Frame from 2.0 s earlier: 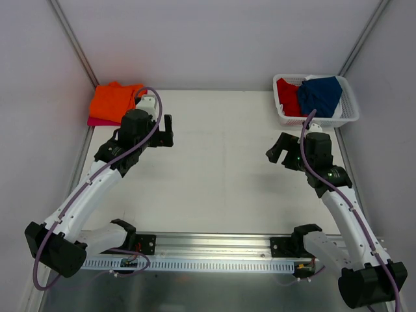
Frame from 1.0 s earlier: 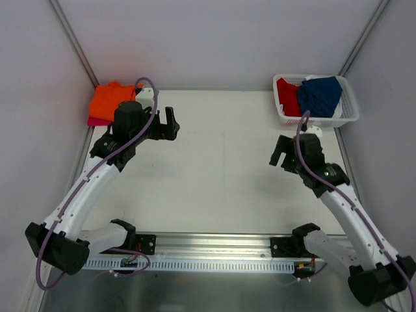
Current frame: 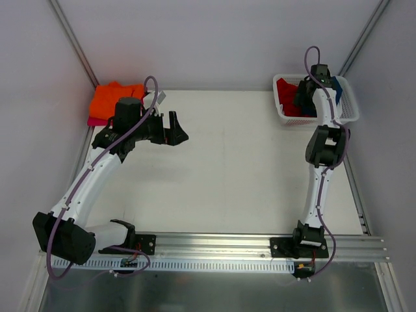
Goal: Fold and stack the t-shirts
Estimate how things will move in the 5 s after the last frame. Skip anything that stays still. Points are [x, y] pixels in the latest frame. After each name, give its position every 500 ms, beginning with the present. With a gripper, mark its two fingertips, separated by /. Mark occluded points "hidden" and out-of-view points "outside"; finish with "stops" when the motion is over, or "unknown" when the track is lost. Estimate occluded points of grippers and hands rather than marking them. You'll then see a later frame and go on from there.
navy blue printed t-shirt: [320, 96] [320, 96] [316, 98] [301, 106] [285, 115] [248, 160] [213, 197] [205, 203] stops
robot's left gripper: [170, 133]/[188, 136] [169, 132]/[187, 136] [168, 130]/[186, 134] [168, 130]/[186, 134] [164, 130]/[183, 133] [171, 132]/[188, 135] [177, 135]/[193, 138] [175, 147]/[195, 149] [148, 161]/[171, 163] [135, 160]/[160, 160] [137, 163]/[161, 162]
robot's right gripper: [298, 106]/[317, 112] [307, 95]/[327, 100] [305, 92]/[312, 94] [311, 90]/[311, 90] [292, 48]/[293, 48] [252, 152]/[252, 152] [203, 169]/[226, 164] [218, 191]/[241, 187] [171, 210]/[193, 202] [176, 221]/[192, 216] [175, 224]/[197, 215]

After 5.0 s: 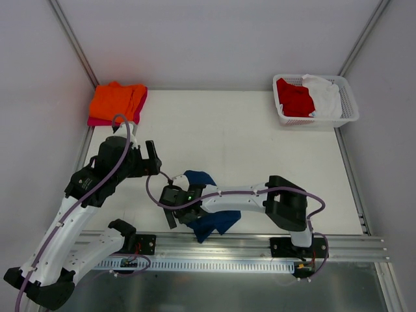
navy blue printed t-shirt: [207, 206] [207, 206] [207, 206] [207, 206] [207, 206] [205, 183] [211, 132] [216, 149] [218, 157] [218, 155] [225, 114]
robot's left gripper: [137, 163]/[161, 162] [141, 165]/[164, 163] [141, 163]/[165, 162] [141, 163]/[164, 162] [141, 165]/[164, 164] [141, 151]/[163, 148] [161, 167]/[180, 170] [168, 151]/[185, 158] [164, 147]/[176, 159] [192, 171]/[204, 177] [196, 173]/[211, 182]
robot's right gripper: [175, 224]/[197, 215] [184, 223]/[200, 215] [184, 220]/[195, 214] [186, 219]/[192, 216] [189, 220]/[189, 220] [200, 187]/[200, 187] [224, 116]/[224, 116] [195, 116]/[195, 116] [210, 107]/[210, 107] [199, 105]/[199, 105] [252, 31]/[252, 31]

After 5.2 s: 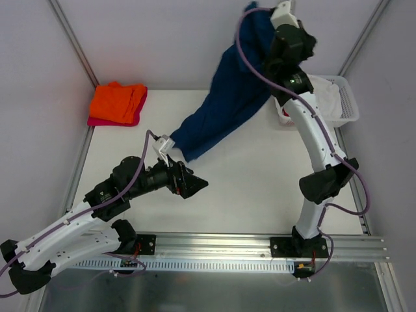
navy blue printed t-shirt: [229, 94] [274, 108] [254, 134] [243, 163] [261, 191] [267, 188] [274, 184] [272, 186] stops
robot's left gripper: [194, 172]/[208, 182] [194, 173]/[208, 182] [194, 171]/[213, 178] [161, 144]/[184, 150] [182, 172]/[203, 178] [217, 195]/[233, 203] [236, 189]/[252, 201] [222, 199]/[239, 213] [229, 206]/[246, 222] [232, 204]/[249, 219] [222, 203]/[239, 218]
robot's right gripper: [312, 40]/[312, 40] [278, 65]/[278, 65] [241, 58]/[241, 58] [313, 96]/[313, 96] [286, 140]/[286, 140] [313, 127]/[313, 127] [321, 124]/[321, 124] [318, 128]/[318, 128] [315, 130]/[315, 130] stops

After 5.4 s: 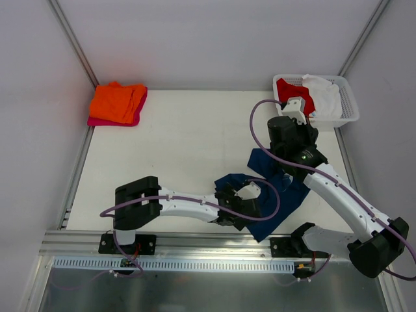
navy blue printed t-shirt: [269, 187] [269, 187] [269, 187] [269, 187] [269, 187] [269, 187] [269, 187] [269, 187] [271, 186] [249, 173] [250, 165]
robot's left gripper: [221, 203]/[238, 219] [227, 204]/[244, 220] [226, 203]/[243, 219] [227, 206]/[238, 215] [229, 210]/[232, 212] [231, 210]/[234, 212] [237, 209]/[239, 211] [238, 209]/[238, 209] [238, 179]/[238, 179] [183, 140]/[183, 140] [117, 122]/[117, 122]
robot's right gripper: [315, 131]/[315, 131] [315, 132]/[315, 132] [314, 132]/[314, 132] [314, 133]/[314, 133] [315, 132]/[315, 132] [314, 132]/[314, 132] [314, 132]/[314, 132] [313, 133]/[313, 133] [318, 127]/[318, 127] [354, 124]/[354, 124] [396, 145]/[396, 145]

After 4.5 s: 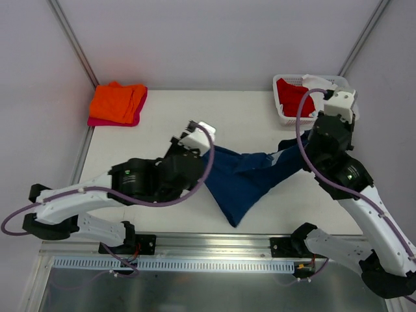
navy blue printed t-shirt: [249, 174] [250, 164] [243, 177] [238, 188] [233, 188] stops
robot's left gripper: [188, 142]/[188, 142] [117, 122]/[117, 122] [151, 153]/[151, 153] [175, 159]/[183, 164] [207, 164]/[228, 179] [188, 207]/[205, 224] [204, 222]/[220, 240] [204, 219]/[220, 235] [201, 213]/[217, 230] [201, 209]/[217, 226] [197, 205]/[210, 219]
robot's right gripper: [351, 123]/[351, 123] [396, 145]/[396, 145] [342, 141]/[342, 141] [321, 147]/[321, 147] [316, 148]/[316, 148] [319, 150]/[319, 150] [320, 153]/[320, 153] [320, 155]/[320, 155] [320, 155]/[320, 155] [319, 155]/[319, 155] [322, 158]/[322, 158]

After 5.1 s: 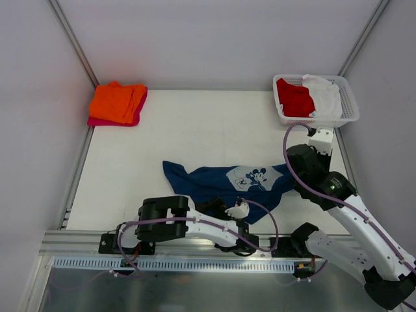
navy blue printed t-shirt: [233, 189] [233, 189] [233, 189] [233, 190] [231, 189] [228, 187] [226, 181] [227, 162] [217, 172] [216, 181] [226, 178]
robot's left gripper: [197, 205]/[209, 218] [203, 215]/[204, 216] [204, 216]/[204, 216] [213, 211]/[213, 211] [193, 193]/[193, 193] [122, 141]/[122, 141] [126, 147]/[126, 147] [93, 120]/[93, 120] [43, 109]/[43, 109] [84, 135]/[84, 135] [114, 153]/[114, 153]
robot's right gripper: [322, 158]/[322, 158] [321, 159]/[321, 159] [321, 159]/[321, 159] [319, 158]/[319, 158] [333, 155]/[333, 155] [384, 155]/[384, 155] [335, 151]/[335, 151] [395, 143]/[395, 143] outside [359, 144]/[359, 144] [343, 159]/[343, 159]

